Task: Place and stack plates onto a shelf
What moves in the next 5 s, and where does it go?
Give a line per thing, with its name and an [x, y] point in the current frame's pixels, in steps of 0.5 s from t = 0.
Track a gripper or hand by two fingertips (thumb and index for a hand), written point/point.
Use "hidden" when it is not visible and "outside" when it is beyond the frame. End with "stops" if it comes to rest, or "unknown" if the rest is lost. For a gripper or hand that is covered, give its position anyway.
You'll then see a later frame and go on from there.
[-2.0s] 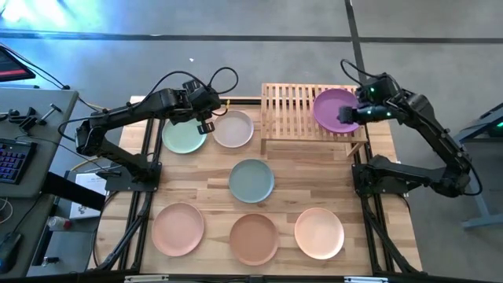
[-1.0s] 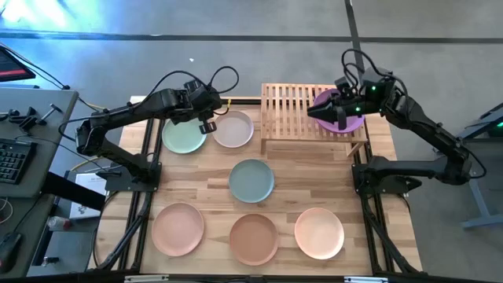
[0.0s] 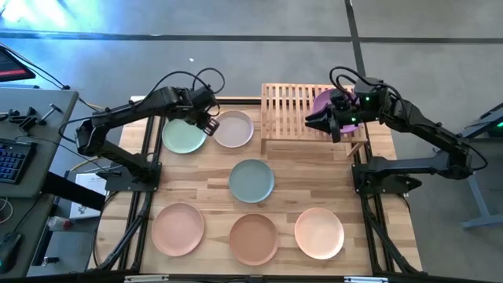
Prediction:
mint green plate: [184, 134] [184, 134] [184, 134] [184, 134] [184, 134] [181, 136] [182, 137] [191, 133] [215, 121] [228, 124] [233, 140]
robot's left gripper: [200, 118]/[205, 121] [197, 133]/[201, 136] [197, 140]/[201, 142] [197, 146]/[201, 148] [193, 150]/[198, 152] [194, 151]/[195, 152] [198, 151]/[198, 151] [202, 149]/[202, 149] [212, 144]/[212, 144] [217, 148]/[217, 148] [215, 163]/[215, 163]
robot's right gripper: [305, 124]/[306, 120] [305, 124]/[306, 120] [305, 124]/[306, 120] [305, 124]/[306, 120] [305, 124]/[306, 120] [305, 124]/[306, 120] [305, 124]/[306, 120] [305, 124]/[306, 120] [304, 122]/[305, 119] [293, 114]/[293, 112] [277, 125]/[277, 122]

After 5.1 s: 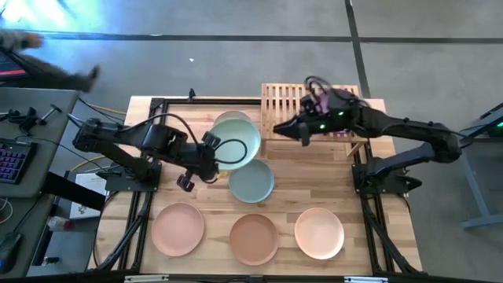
mint green plate: [234, 144] [233, 156] [237, 161] [241, 159] [246, 157] [247, 157] [246, 158] [249, 158] [262, 148] [279, 134] [309, 117]
human hand: [42, 38]/[40, 44] [125, 32]/[123, 38] outside outside outside outside outside outside outside outside outside
robot's left gripper: [214, 167]/[214, 167] [210, 175]/[210, 175] [213, 176]/[213, 176] [219, 174]/[219, 174] [225, 172]/[225, 172] [225, 171]/[225, 172] [225, 172]/[224, 172] [226, 171]/[222, 175] [223, 168]/[219, 175] [222, 150]/[220, 156] [219, 127]/[218, 134]
robot's right gripper: [273, 132]/[274, 129] [265, 150]/[268, 148] [264, 151]/[267, 150] [270, 151]/[274, 150] [270, 151]/[274, 150] [270, 151]/[271, 151] [269, 154]/[269, 154] [269, 154]/[269, 154] [277, 148]/[277, 148] [303, 128]/[303, 128] [335, 115]/[335, 115]

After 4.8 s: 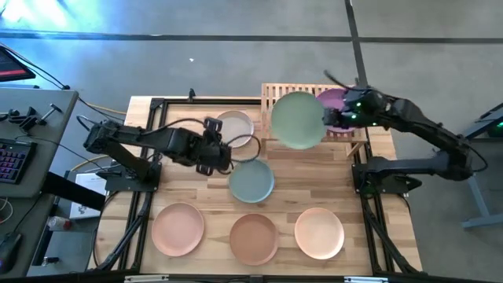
mint green plate: [299, 120] [324, 111] [333, 106] [340, 104] [339, 105] stops
robot's left gripper: [221, 137]/[219, 143] [216, 111]/[216, 118] [211, 105]/[212, 111] [209, 103]/[211, 109] [209, 103]/[211, 109] [209, 103]/[211, 109] [210, 104]/[211, 111] [210, 104]/[211, 111] [212, 120]/[213, 126] [205, 126]/[206, 132] [205, 134]/[206, 139]
robot's right gripper: [324, 119]/[324, 119] [348, 115]/[348, 115] [357, 113]/[357, 113] [363, 116]/[363, 116] [362, 117]/[362, 117] [361, 116]/[362, 116] [359, 114]/[364, 118] [360, 115]/[365, 120] [346, 112]/[350, 116] [315, 117]/[319, 120] [280, 144]/[284, 145]

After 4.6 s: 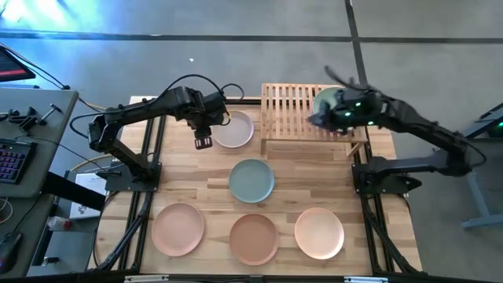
pink plate: [178, 229] [178, 229] [178, 229] [178, 229] [178, 229] [178, 229] [178, 229] [178, 229] [178, 228] [177, 225] [180, 215]
robot's left gripper: [205, 126]/[206, 132] [203, 137]/[204, 142] [201, 151]/[203, 157] [198, 169]/[202, 173] [196, 189]/[200, 194] [180, 215]/[182, 222] [166, 239]/[166, 246] [166, 249]/[164, 256] [168, 248]/[166, 255] [169, 252]/[169, 253] [167, 237]/[167, 237]
robot's right gripper: [306, 121]/[309, 123] [278, 150]/[282, 150] [276, 170]/[280, 168] [278, 174]/[281, 171] stops

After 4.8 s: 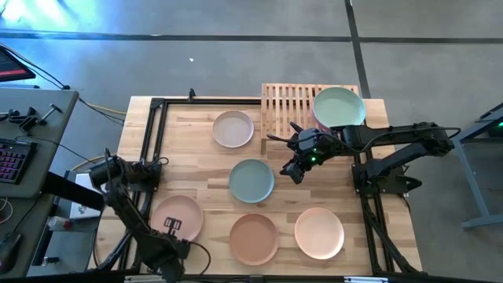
pink plate: [177, 221] [183, 207] [190, 192] [198, 176] [209, 155] [220, 134] [234, 123] [243, 124] [247, 128] stops
robot's left gripper: [168, 244]/[168, 244] [171, 230]/[171, 230] [178, 218]/[178, 218] [184, 192]/[184, 192] [194, 166]/[194, 166] [202, 147]/[202, 147] [213, 136]/[213, 136] [224, 136]/[224, 136] [224, 139]/[224, 139] stops
robot's right gripper: [280, 173]/[283, 169] [280, 172]/[283, 168] [280, 171]/[282, 167] [272, 161]/[275, 157] [261, 137]/[262, 133] [263, 105]/[265, 100] [278, 89]/[282, 85] [279, 107]/[284, 105] [271, 118]/[275, 116] [269, 122]/[273, 120] [273, 123]/[273, 123]

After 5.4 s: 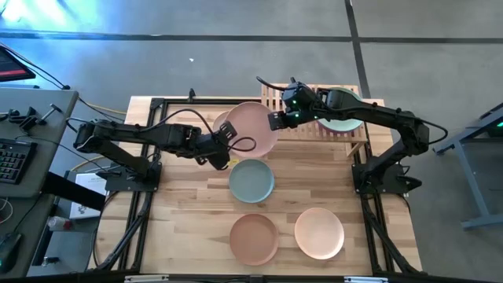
pink plate: [251, 130] [253, 131] [259, 123] [271, 114] [306, 104] [336, 101] [340, 104] stops
robot's left gripper: [229, 140]/[227, 141] [231, 135]/[229, 140] [231, 135]/[229, 140] [228, 130]/[227, 135] [227, 125]/[226, 130] [229, 125]/[229, 130] [229, 121]/[229, 126] stops
robot's right gripper: [273, 124]/[273, 124] [274, 125]/[274, 125] [281, 118]/[281, 118] [294, 108]/[294, 108] [331, 102]/[331, 102] [363, 105]/[363, 105] [360, 113]/[360, 113] stops

